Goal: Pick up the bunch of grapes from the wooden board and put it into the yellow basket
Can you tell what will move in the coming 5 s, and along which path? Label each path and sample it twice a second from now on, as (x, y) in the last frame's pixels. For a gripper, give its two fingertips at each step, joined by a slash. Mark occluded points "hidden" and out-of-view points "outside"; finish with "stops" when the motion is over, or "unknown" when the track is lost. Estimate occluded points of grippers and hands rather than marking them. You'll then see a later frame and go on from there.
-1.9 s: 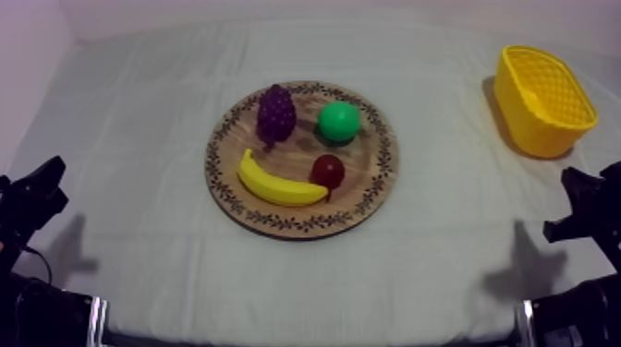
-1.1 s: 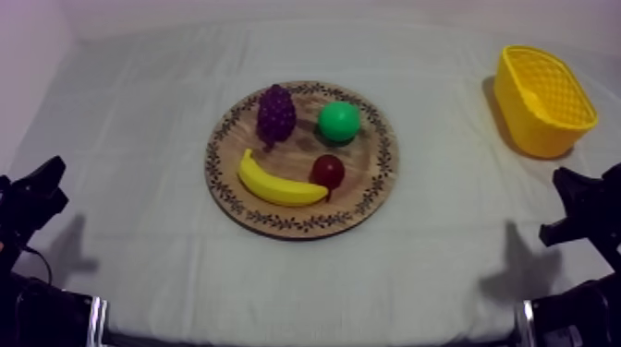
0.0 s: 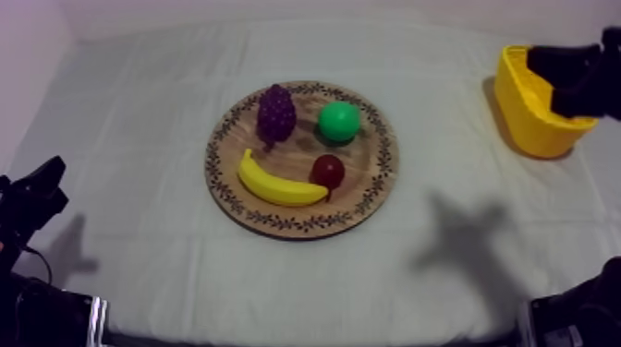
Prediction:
purple bunch of grapes: (277, 115) (277, 115) (277, 115) (277, 115) (277, 115) (277, 115) (277, 115) (277, 115) (277, 115) (279, 112) (287, 96)
robot's right gripper: (536, 61)/(536, 61) outside outside (296, 12)/(296, 12) (285, 60)/(285, 60) (276, 75)/(300, 67) (253, 86)/(315, 64) (248, 103)/(307, 79) (251, 117)/(304, 95) (257, 124)/(297, 105) (262, 111)/(300, 92)

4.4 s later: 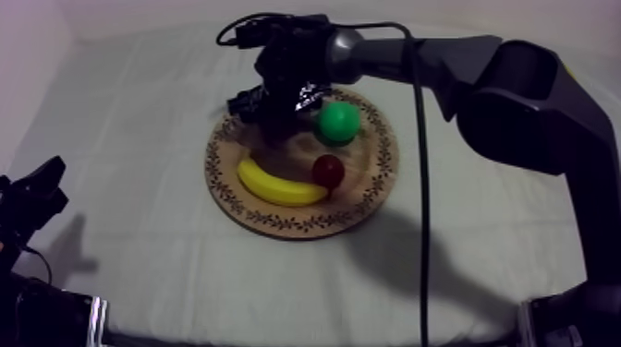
purple bunch of grapes: (278, 115) (285, 99) (329, 55) (425, 2) (525, 1) (575, 13) (567, 47) (554, 83) (539, 104) (534, 109) (534, 109)
robot's right gripper: (255, 125)/(300, 104) (259, 117)/(296, 98) (298, 66)/(339, 50) outside outside (555, 0)/(590, 3) (550, 43)/(585, 45) (541, 69)/(574, 70) (535, 72)/(577, 72) (561, 44)/(601, 48) (581, 35)/(618, 39)

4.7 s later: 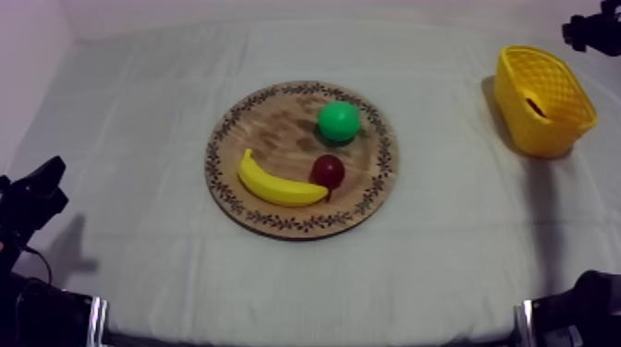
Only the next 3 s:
robot's right gripper: (570, 35)/(609, 39) (584, 46)/outside (576, 107)/(614, 101) (567, 166)/(600, 158) (582, 175)/(586, 175) (579, 179)/(581, 179) (579, 179)/(580, 179)

